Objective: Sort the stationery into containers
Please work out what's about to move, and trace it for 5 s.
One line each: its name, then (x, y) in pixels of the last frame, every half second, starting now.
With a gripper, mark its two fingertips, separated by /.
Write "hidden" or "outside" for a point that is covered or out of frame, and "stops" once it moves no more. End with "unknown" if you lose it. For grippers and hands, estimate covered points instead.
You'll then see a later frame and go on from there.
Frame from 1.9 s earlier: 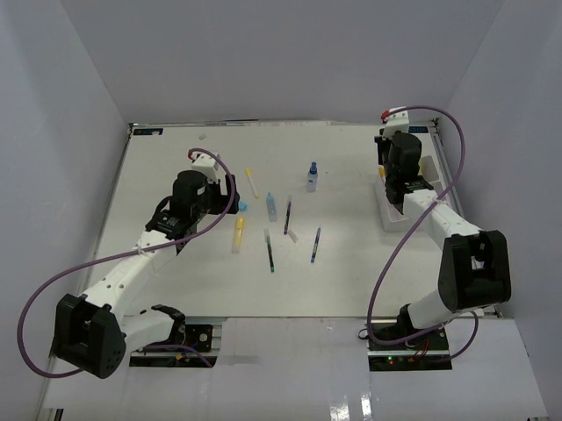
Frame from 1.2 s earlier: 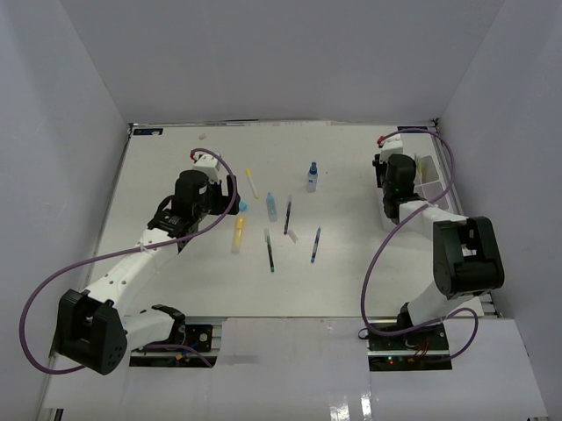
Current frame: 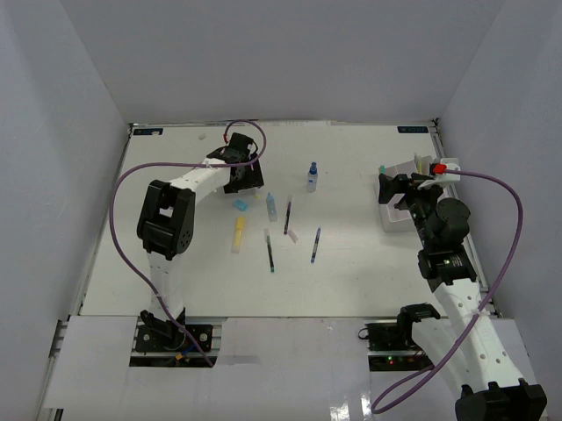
white marker with yellow cap: (251, 183) (249, 183) (252, 179) (264, 178) (271, 180) (272, 183) (309, 182) (390, 178) hidden (386, 179) hidden
robot's left gripper: (237, 190)/(258, 186) (242, 188)/(252, 186) (253, 181)/(255, 181) (268, 168)/(270, 169) (264, 194)/(266, 196) (263, 193)/(265, 195) (245, 183)/(269, 199) (223, 189)/(251, 195) (220, 190)/(248, 195) stops
robot's right gripper: (382, 174)/(412, 173) (380, 176)/(410, 174) (367, 183)/(396, 177) (307, 177)/(326, 161) (264, 180)/(281, 166) (265, 178)/(268, 175) (309, 166)/(312, 165) (399, 163)/(403, 163) (392, 172)/(397, 173) (371, 162)/(396, 162) (314, 168)/(338, 156)

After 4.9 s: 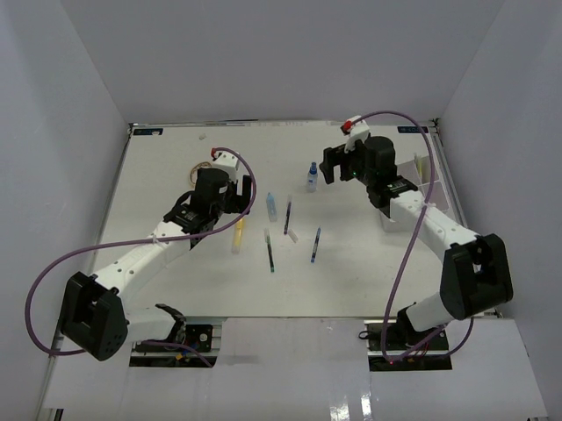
small bottle with blue cap: (312, 177) (312, 177) (312, 177) (358, 155) (392, 145) hidden hidden (410, 182) hidden hidden hidden
robot's left gripper: (218, 191)/(247, 196) (220, 193)/(248, 198) (220, 192)/(248, 198) (221, 193)/(249, 198) (222, 193)/(250, 198) (222, 193)/(250, 199) (224, 194)/(251, 200) (224, 195)/(252, 200) (244, 218)/(270, 217) (257, 256)/(277, 257) (266, 257)/(267, 257)
robot's right gripper: (321, 165)/(346, 154) (301, 171)/(322, 160) (306, 170)/(315, 166) (340, 148)/(347, 146) (406, 143)/(413, 144) (414, 160)/(421, 161) (405, 173)/(418, 176) (398, 161)/(425, 166) (387, 173)/(415, 174) (376, 182)/(403, 182) (371, 184)/(396, 182)

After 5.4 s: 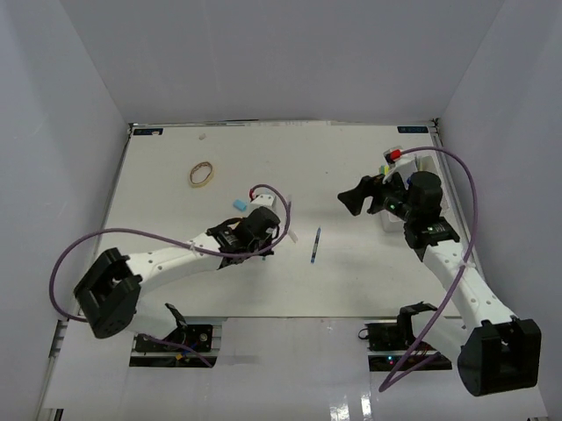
green pen: (266, 239) (283, 213) (284, 208) (310, 193) (389, 175) (420, 168) (420, 168) hidden (420, 168) stops
robot's left gripper: (267, 243)/(268, 243) (281, 218)/(283, 219) (283, 212)/(284, 213) (271, 206)/(295, 222) (242, 194)/(269, 200) (232, 201)/(258, 204) (231, 201)/(257, 204) (235, 207)/(260, 207) (272, 205)/(294, 205) (280, 208)/(293, 209) (284, 212)/(292, 213)
robot's right gripper: (339, 194)/(360, 186) (283, 192)/(297, 179) (276, 196)/(282, 191) (291, 185)/(292, 184) (401, 161)/(404, 161) (447, 173)/(450, 175) (432, 176)/(453, 185) (396, 168)/(421, 172) (373, 196)/(394, 198) (368, 196)/(389, 197) (367, 197)/(388, 197)

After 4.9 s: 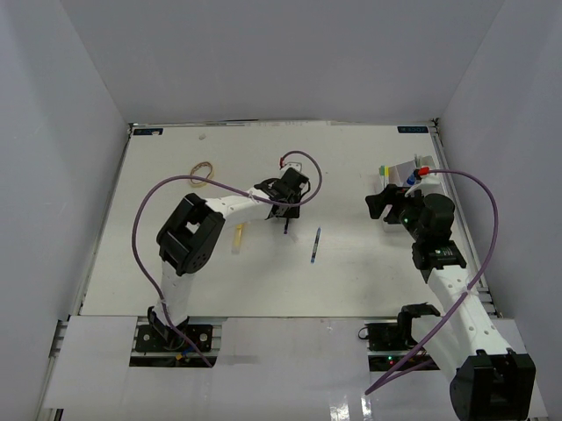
dark purple pen: (287, 215) (287, 214) (293, 213) (300, 211) (305, 211) (311, 210) (346, 195) (391, 175) hidden (428, 201) hidden
robot's left gripper: (284, 211)/(293, 212) (286, 212)/(288, 212) (290, 202)/(291, 202) (301, 204)/(303, 205) (306, 212)/(307, 214) (308, 214)/(309, 215) (293, 207)/(313, 226) (251, 209)/(279, 215) (224, 214)/(252, 215) (227, 217)/(254, 218) (278, 227)/(305, 230)
robot's right gripper: (367, 197)/(388, 197) (367, 197)/(388, 197) (359, 198)/(378, 195) (327, 204)/(341, 196) (307, 204)/(319, 198) (307, 201)/(308, 200) (328, 189)/(330, 188) (427, 166)/(431, 167) (446, 176)/(449, 177) (426, 171)/(454, 181) (411, 162)/(442, 167)

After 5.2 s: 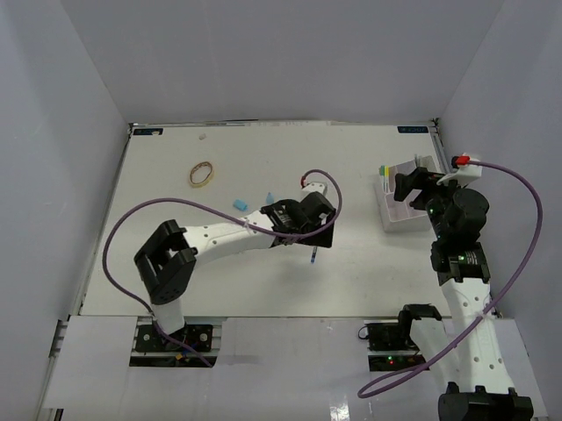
robot's left gripper: (300, 234)/(327, 239) (307, 243)/(325, 248) (313, 245)/(320, 247) (310, 245)/(312, 246) (260, 213)/(262, 214) (219, 215)/(222, 215) (211, 216)/(214, 216) (210, 216)/(212, 216) (210, 216)/(212, 216) (211, 216)/(213, 216) (216, 215)/(218, 215)
robot's right gripper: (398, 174)/(428, 178) (393, 177)/(422, 180) (391, 179)/(421, 182) (382, 183)/(411, 182) (330, 196)/(356, 186) (286, 236)/(306, 219) (284, 239)/(297, 228) (286, 240)/(296, 232) (288, 239)/(295, 232) (286, 237)/(292, 232) (288, 233)/(290, 231)

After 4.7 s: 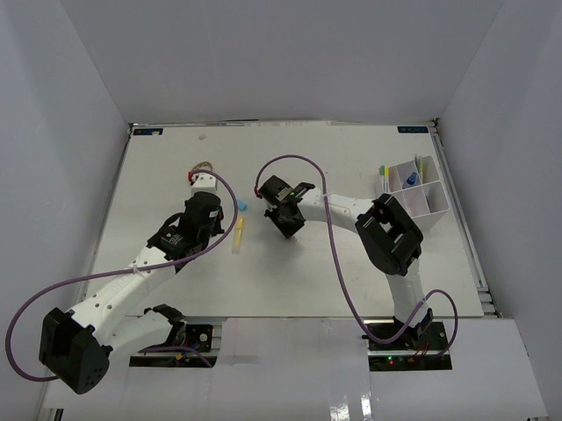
blue pen: hidden (239, 198) (248, 198) (265, 197) stops
clear pen cap: (291, 236) hidden hidden (273, 159) (266, 160) (266, 163) (267, 166) (268, 165) (269, 166) stops
robot's left gripper: (211, 216)/(213, 216) (223, 210)/(225, 211) (256, 187)/(258, 188) (266, 198)/(267, 199) stops
robot's right gripper: (288, 236)/(291, 233) (287, 221)/(289, 219) (297, 153)/(300, 151) (273, 154)/(276, 152) (265, 154)/(268, 152) (265, 158)/(267, 156) (265, 160)/(268, 158) (267, 158)/(269, 157) (268, 159)/(270, 157) (267, 162)/(270, 160) (267, 165)/(269, 163)

